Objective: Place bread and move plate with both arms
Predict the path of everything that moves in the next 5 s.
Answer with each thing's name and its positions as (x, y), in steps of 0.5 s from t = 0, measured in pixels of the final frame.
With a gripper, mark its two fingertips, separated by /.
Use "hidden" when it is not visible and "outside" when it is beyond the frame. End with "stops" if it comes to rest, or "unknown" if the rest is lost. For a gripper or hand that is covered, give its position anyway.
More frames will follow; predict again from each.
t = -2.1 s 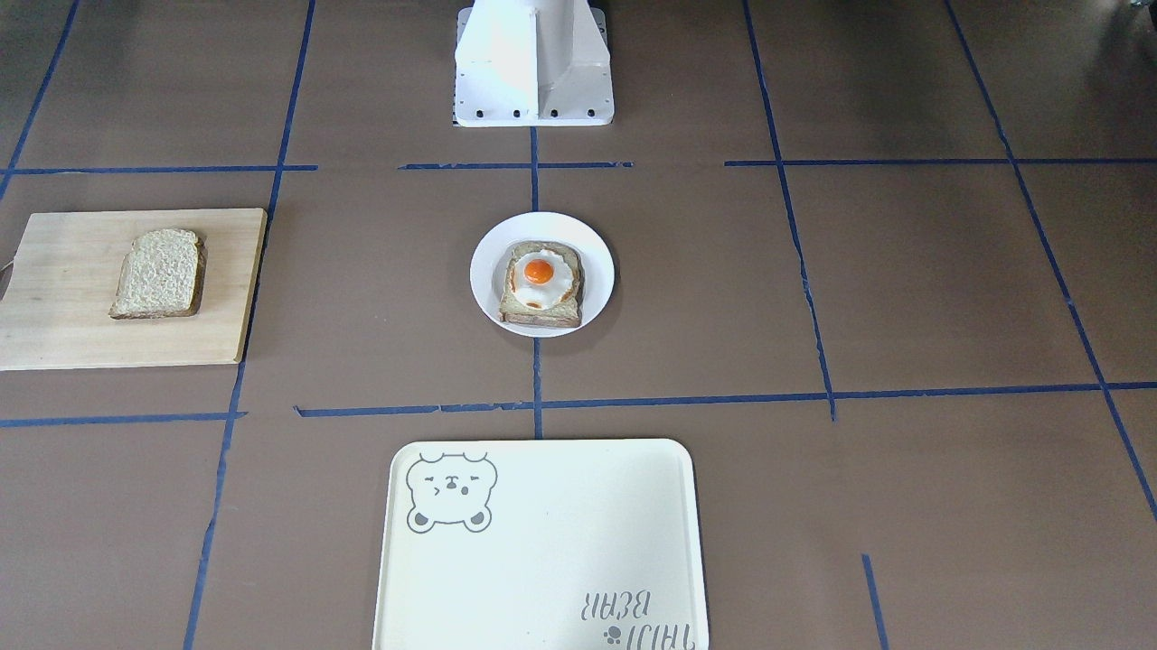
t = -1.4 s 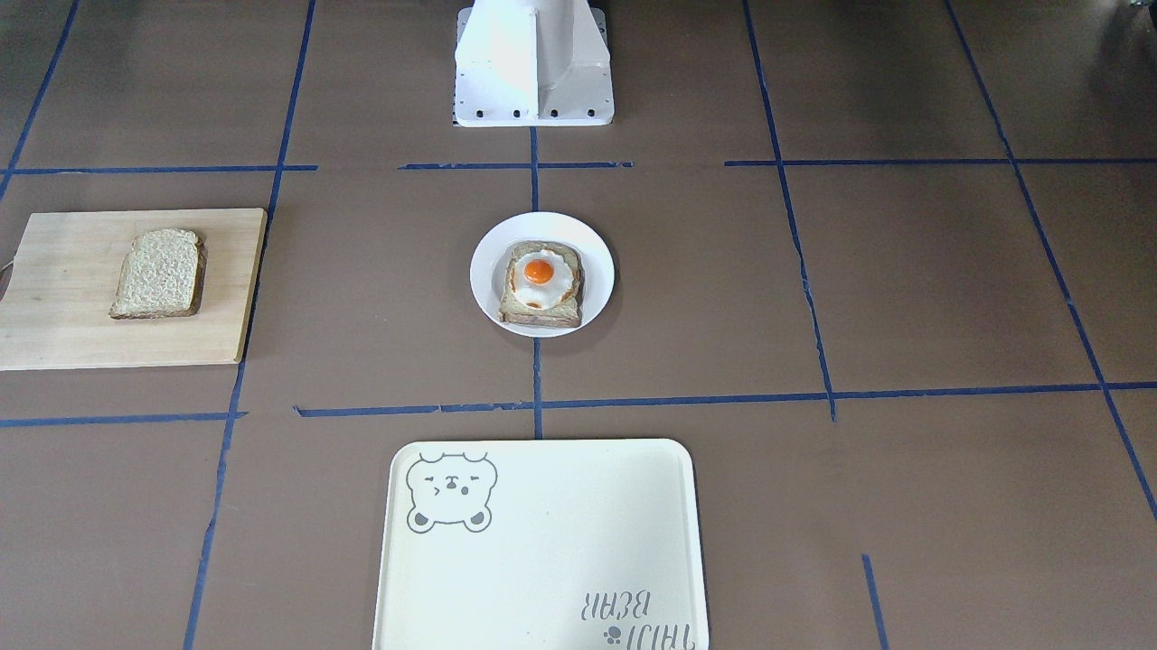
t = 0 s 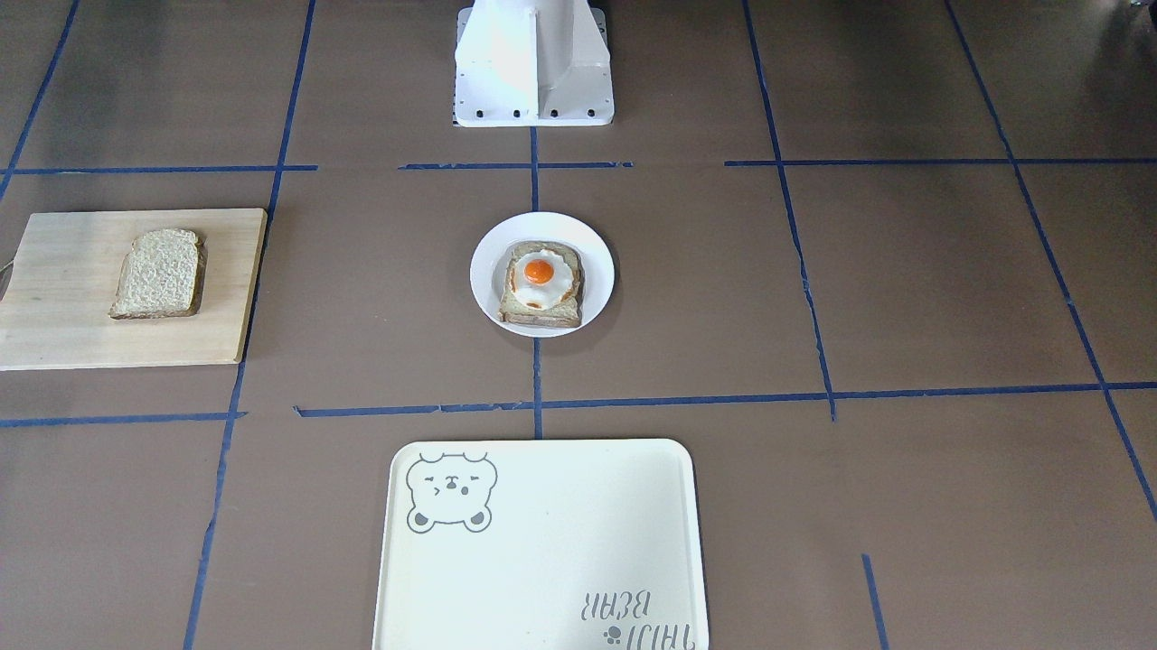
plain bread slice: (159, 274) (159, 274) (159, 274) (159, 274) (159, 274) (166, 272) (179, 267) (193, 263) (225, 267) (298, 275) (419, 269)
robot's right gripper: outside (97, 283)/(38, 298) (136, 287)/(85, 299) (146, 280)/(103, 291) (156, 278)/(117, 288) (156, 280)/(129, 287) (154, 280)/(151, 281) (162, 272)/(160, 273) (181, 266)/(179, 267) (251, 282)/(250, 283) (409, 278)/(407, 279)

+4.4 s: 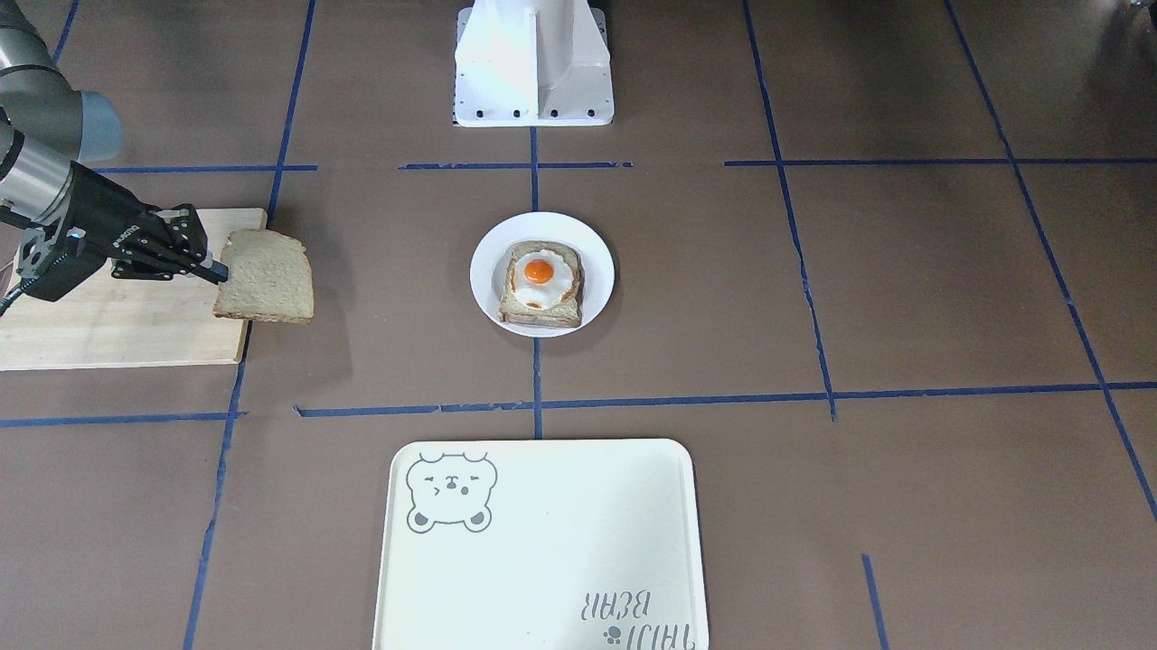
plain bread slice: (266, 276) (387, 271) (508, 265) (540, 264) stops
robot's left gripper: outside outside outside outside outside outside outside (1104, 245)/(1035, 229) (873, 227)/(816, 215) (702, 215)/(650, 208) (654, 255)/(617, 250)
robot's right gripper: (225, 277)/(224, 278) (363, 282)/(362, 283) (494, 265)/(492, 266) (519, 255)/(518, 256) (512, 263)/(509, 265) (499, 280)/(455, 292) (359, 328)/(288, 344) (83, 338)/outside outside outside outside

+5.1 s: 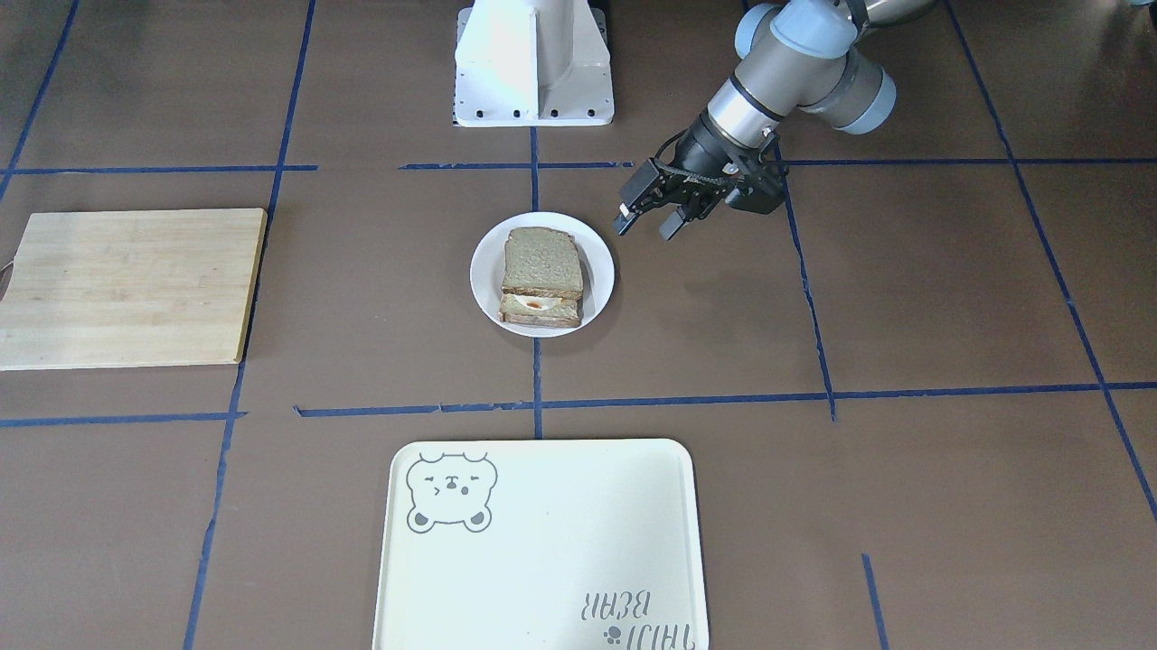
plain bread slice: (542, 264) (542, 264) (542, 264) (541, 264) (538, 264) (536, 281) (539, 362) (543, 443) (560, 521) (561, 556) (551, 553)
white round plate: (542, 274) (542, 274) (542, 274) (541, 274) (539, 273) (538, 290) (540, 370) (543, 451) (563, 525) (568, 555) (561, 552)
toast with fried egg: (542, 283) (542, 283) (542, 283) (541, 284) (539, 285) (538, 303) (544, 386) (550, 470) (569, 546) (573, 577) (566, 573)
robot's left gripper: (653, 261)/(619, 256) (633, 281)/(607, 276) (611, 271)/(589, 267) (595, 261)/(577, 257) (585, 259)/(579, 257) (579, 251)/(577, 251) (576, 258)/(575, 257) (577, 381)/(576, 381) (607, 493)/(606, 494) (598, 505)/(596, 506) (603, 493)/(586, 503)

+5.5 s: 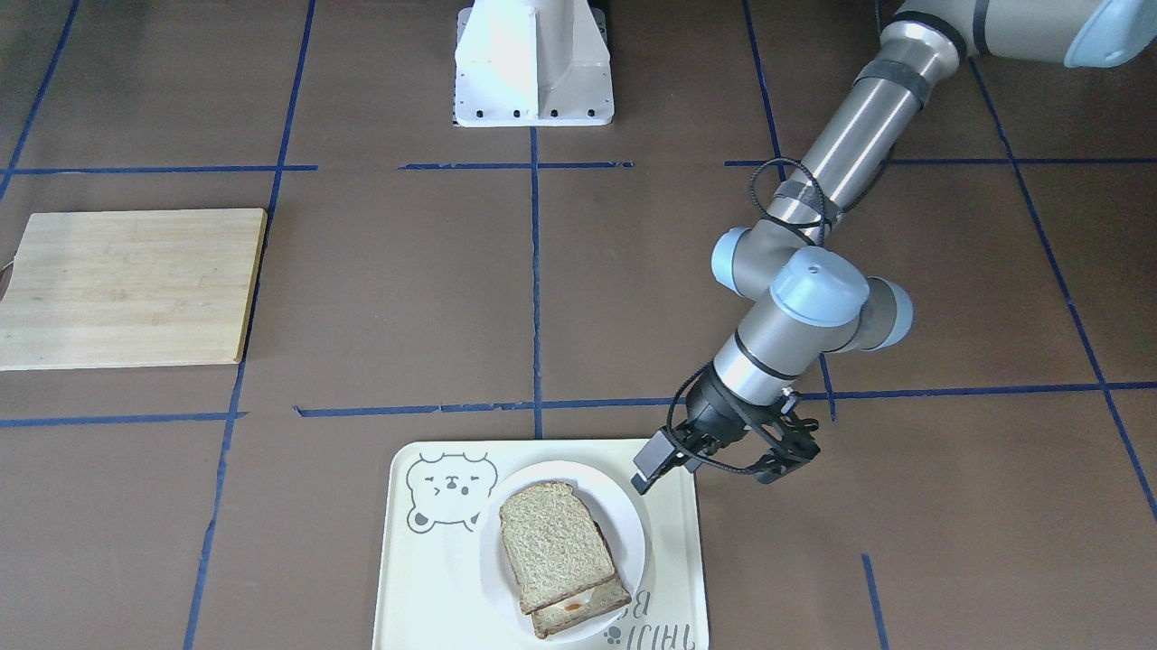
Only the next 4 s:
robot's left gripper: (680, 471)/(634, 490) (851, 442)/(791, 449) (1085, 365)/(1005, 351) outside/(1153, 236) outside stops

